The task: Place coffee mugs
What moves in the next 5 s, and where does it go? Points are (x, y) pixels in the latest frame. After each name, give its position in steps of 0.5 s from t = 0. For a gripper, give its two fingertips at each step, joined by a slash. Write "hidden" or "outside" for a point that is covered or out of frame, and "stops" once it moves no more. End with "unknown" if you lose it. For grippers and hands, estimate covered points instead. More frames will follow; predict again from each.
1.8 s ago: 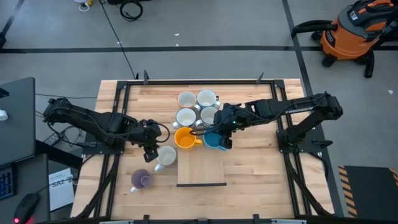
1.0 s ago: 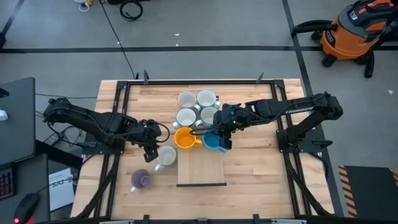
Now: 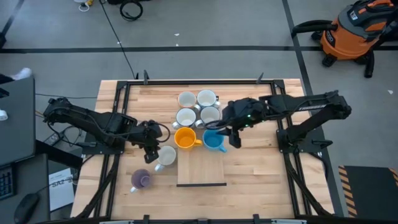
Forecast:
teal mug with white interior: (165, 157) (165, 157) (165, 157) (165, 157) (165, 157) (164, 158) (163, 158) (164, 161) (164, 168) (172, 174) (194, 168)
robot's left gripper: (159, 144)/(160, 149) (158, 146)/(160, 150) (160, 142)/(161, 146) (161, 144)/(163, 148) (160, 145)/(162, 150) (161, 148)/(161, 150) (163, 148)/(163, 149) (160, 147)/(161, 148) (160, 156)/(161, 157) (168, 160)/(168, 161) (187, 149)/(187, 150)
robot's right gripper: (216, 133)/(216, 126) (231, 141)/(230, 134) (233, 146)/(232, 139) stops

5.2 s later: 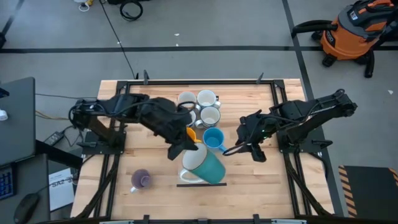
robot's left gripper: (196, 148)/(196, 149) (206, 148)/(207, 149) (203, 147)/(204, 148) (204, 149)/(205, 150) (204, 149)/(204, 150) (203, 148)/(204, 151) (205, 149)/(206, 151) (206, 151)/(207, 154) (207, 152)/(208, 154) stops
robot's right gripper: (238, 153)/(236, 145) (251, 143)/(249, 136) (250, 143)/(248, 135) (245, 144)/(243, 136) stops

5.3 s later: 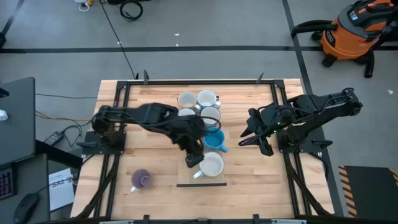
purple mug: (141, 180) (141, 180) (141, 180) (141, 180) (141, 180) (141, 180) (142, 179) (143, 179) (144, 179) (148, 182) (150, 182)
robot's left gripper: (201, 151)/(203, 157) (170, 142)/(172, 149) (155, 143)/(157, 150) (139, 146)/(141, 153) (141, 161)/(142, 168) (140, 165)/(141, 171) (143, 167)/(144, 173) (144, 169)/(144, 171) (144, 170)/(145, 171) (146, 174)/(146, 175) (149, 172)/(150, 173)

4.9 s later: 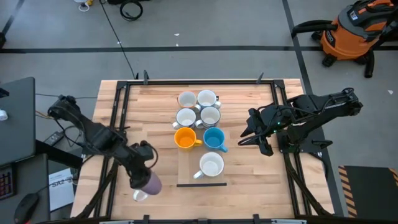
purple mug: (148, 184) (158, 177) (169, 170) (179, 163) (182, 162) (184, 162) (186, 163) stops
robot's left gripper: (147, 174)/(147, 175) (162, 155)/(162, 156) (175, 146)/(175, 147) (179, 151)/(179, 152) (182, 151)/(182, 152) (185, 150)/(185, 151) (187, 152)/(187, 154) (188, 153)/(188, 155) (189, 153)/(189, 156) (191, 152)/(192, 159) (191, 154)/(191, 161)

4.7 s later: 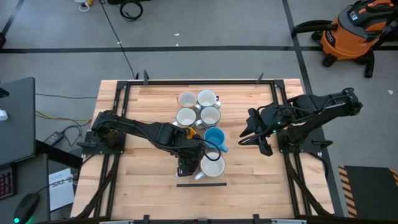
robot's left gripper: (191, 152)/(192, 159) (191, 154)/(191, 161) (190, 150)/(190, 158) (169, 131)/(168, 140) (152, 127)/(150, 135) (144, 120)/(144, 128) (140, 122)/(139, 129) (142, 121)/(142, 128) (148, 123)/(149, 129) (153, 119)/(154, 126) (154, 121)/(155, 127)
robot's right gripper: (242, 145)/(240, 137) (242, 145)/(240, 137) (242, 145)/(240, 137) (242, 145)/(240, 137) (246, 142)/(243, 135) (253, 130)/(251, 123) (258, 129)/(256, 121) (256, 130)/(254, 122) (254, 129)/(253, 122) stops

